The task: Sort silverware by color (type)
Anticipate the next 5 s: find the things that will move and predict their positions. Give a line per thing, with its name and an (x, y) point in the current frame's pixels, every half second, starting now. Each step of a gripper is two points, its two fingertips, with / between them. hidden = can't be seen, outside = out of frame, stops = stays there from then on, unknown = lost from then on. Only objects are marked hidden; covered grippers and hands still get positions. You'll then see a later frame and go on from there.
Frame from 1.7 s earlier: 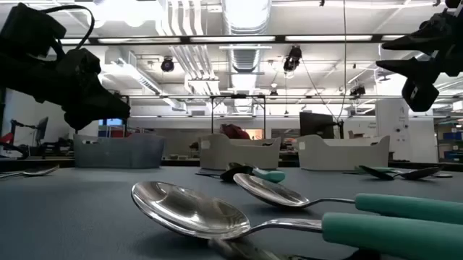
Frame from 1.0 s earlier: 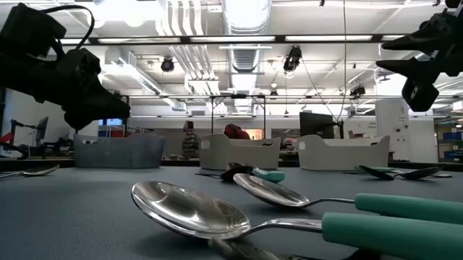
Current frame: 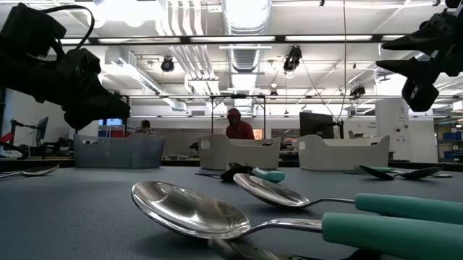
teal-handled spoon: (402, 173) (402, 173) (402, 173) (402, 173) (402, 173) (402, 173) (402, 173) (402, 173) (401, 172) (398, 172) (389, 159)
black spoon: (402, 173) (402, 173) (402, 173) (402, 173) (402, 173) (402, 173) (402, 173) (402, 173) (400, 173) (394, 173) (386, 160)
black spoon: (387, 174) (387, 174) (387, 174) (387, 174) (387, 174) (387, 174) (387, 174) (387, 174) (385, 174) (379, 173) (362, 172)
robot's right gripper: (379, 64)/(375, 76) (378, 63)/(374, 75) (374, 54)/(371, 66) (373, 84)/(378, 89) (387, 114)/(398, 117) (393, 136)/(405, 137) (385, 142)/(396, 141) (379, 155)/(391, 153) (371, 172)/(384, 170) (378, 180)/(383, 179) (368, 161)/(372, 161)

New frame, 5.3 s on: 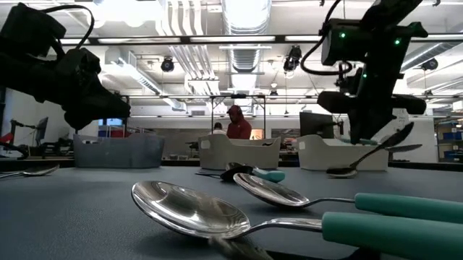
teal-handled spoon: (381, 145) (373, 124) (366, 104) (354, 105) (344, 126) hidden hidden hidden hidden hidden hidden
black spoon: (381, 147) (380, 158) (379, 169) (379, 173) stops
robot's left gripper: (129, 114)/(130, 110) (129, 114)/(130, 110) (129, 114)/(130, 110) (129, 114)/(130, 110) (129, 114)/(130, 110) (133, 107)/(133, 102) (131, 105)/(134, 100) (134, 104)/(135, 98) (116, 111)/(119, 108) (91, 114)/(95, 112) (28, 142)/(33, 138)
robot's right gripper: (357, 141)/(360, 141) (385, 137)/(388, 136) (350, 98)/(353, 96) (332, 102)/(333, 100) (332, 116)/(334, 112) (306, 98)/(312, 95) (284, 69)/(290, 69) (266, 55)/(272, 57) (262, 67)/(268, 68) (274, 75)/(280, 75) (275, 84)/(282, 84)

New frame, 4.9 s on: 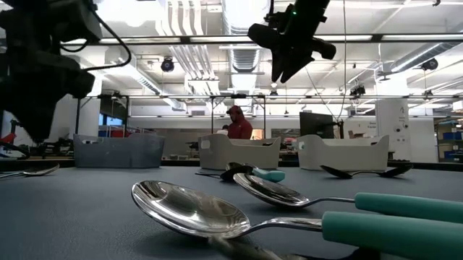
silver spoon: (28, 173) (28, 173) (28, 173) (32, 173) (71, 158) (131, 124) (145, 106) hidden hidden hidden hidden
robot's left gripper: (37, 141)/(41, 138) (24, 134)/(30, 127) (11, 165)/(24, 162) (7, 185)/(16, 185) (53, 168)/(54, 168) (156, 113)/(156, 113) (136, 111)/(136, 111) (122, 129)/(122, 129) (114, 141)/(115, 141) (112, 114)/(116, 110) (50, 131)/(59, 126)
robot's right gripper: (276, 82)/(282, 82) (278, 86)/(285, 86) (279, 91)/(287, 90) (280, 92)/(287, 91) (280, 92)/(288, 91) (281, 92)/(288, 91) (280, 98)/(288, 97) (280, 103)/(288, 101) stops

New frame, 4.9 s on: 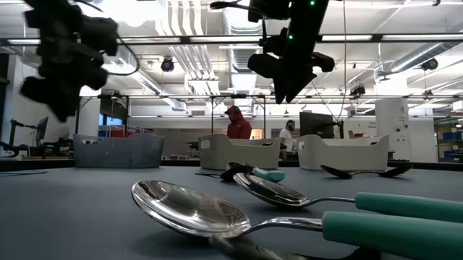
dark metal spoon: (11, 174) (11, 174) (11, 174) (11, 174) (11, 174) (11, 174) (11, 174) (34, 168) (111, 124) (193, 98) (236, 121)
robot's left gripper: (62, 122)/(69, 117) (53, 142)/(64, 138) (33, 157)/(44, 156) (52, 153)/(63, 153) (9, 161)/(22, 165) outside/(4, 165) outside (6, 176)/(7, 176) (130, 121)/(130, 121) (199, 91)/(199, 91) (241, 112)/(241, 112)
robot's right gripper: (281, 103)/(288, 101) (281, 104)/(288, 102) (281, 104)/(288, 103) (281, 104)/(288, 103) (281, 104)/(288, 103) (281, 104)/(287, 102) (281, 105)/(287, 102) (281, 105)/(287, 102) (282, 104)/(288, 101) (283, 91)/(289, 89) (285, 93)/(292, 91)

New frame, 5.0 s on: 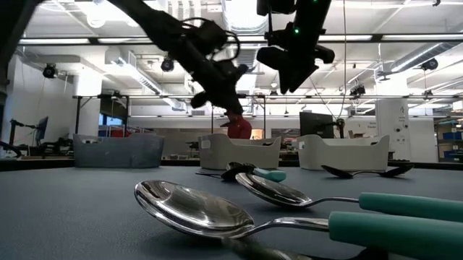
teal-handled spoon: (263, 173) (263, 173) (263, 173) (263, 173) (263, 173) (263, 173) (263, 173) (275, 174) (275, 118) (307, 114) (342, 129)
robot's left gripper: (241, 112)/(241, 112) (240, 127)/(241, 127) (231, 127)/(232, 126) (201, 118)/(200, 115) (188, 101)/(189, 99) (171, 58)/(173, 56) (153, 35)/(154, 33) (137, 26)/(138, 24) (136, 25)/(137, 23) (152, 33)/(153, 32) (158, 38)/(160, 36)
robot's right gripper: (285, 93)/(292, 91) (296, 97)/(302, 94) (296, 97)/(303, 95) (299, 104)/(306, 103) (293, 115)/(302, 116) (276, 137)/(286, 138) (253, 164)/(270, 165) (266, 178)/(273, 177) (262, 119)/(264, 119) (316, 111)/(317, 110) (337, 128)/(339, 126)

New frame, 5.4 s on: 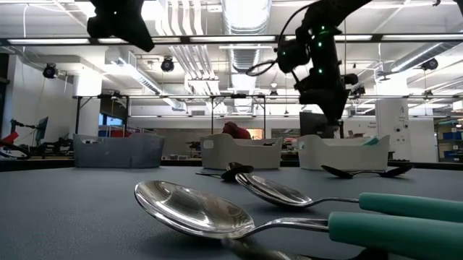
silver spoon: (242, 171) (242, 171) (242, 171) (242, 171) (242, 171) (266, 174) (259, 120) (244, 113) hidden hidden hidden
robot's left gripper: (151, 51)/(152, 49) (142, 60)/(144, 57) (123, 57)/(123, 54) (104, 56)/(103, 53) (96, 58)/(95, 54) (100, 59)/(99, 55) (115, 59)/(115, 56) (122, 59)/(124, 55) (128, 60)/(131, 57) (134, 60)/(136, 58) (172, 76)/(167, 77)
robot's right gripper: (334, 121)/(339, 117) (302, 117)/(311, 116) (277, 136)/(291, 138) (246, 159)/(261, 159) (248, 179)/(259, 178) (265, 172)/(265, 172) (269, 109)/(269, 109) (236, 105)/(236, 105) (242, 134)/(242, 134) (246, 120)/(249, 118) (254, 101)/(259, 101)

